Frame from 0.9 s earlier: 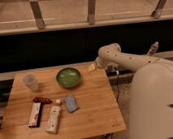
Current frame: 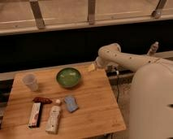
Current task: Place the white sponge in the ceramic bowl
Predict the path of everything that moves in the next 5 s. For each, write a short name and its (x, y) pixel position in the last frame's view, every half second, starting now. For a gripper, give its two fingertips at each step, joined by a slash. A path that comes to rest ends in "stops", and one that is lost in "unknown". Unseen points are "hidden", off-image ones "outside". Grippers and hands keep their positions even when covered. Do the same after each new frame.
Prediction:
robot's right gripper: (88, 71)/(103, 68) (88, 71)/(103, 68) (88, 71)/(103, 68) (86, 75)/(101, 70) (78, 87)/(91, 80) (77, 88)/(91, 80) (74, 95)/(86, 86) (67, 105)/(79, 95) (64, 108)/(77, 97) (67, 107)/(75, 99) (71, 103)/(73, 102)

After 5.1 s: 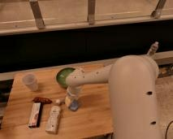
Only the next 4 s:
blue-grey sponge: (72, 103) (74, 99) (80, 90) (81, 82) (74, 74) (69, 74) (67, 73) (68, 73) (69, 76)
robot's right gripper: (71, 102)/(72, 102) (75, 97)/(76, 97) (81, 89)/(82, 89) (82, 81)/(83, 81) (74, 74)/(75, 73) (68, 73)/(69, 72) (66, 73)/(68, 71) (63, 75)/(71, 69) (62, 76)/(72, 68)

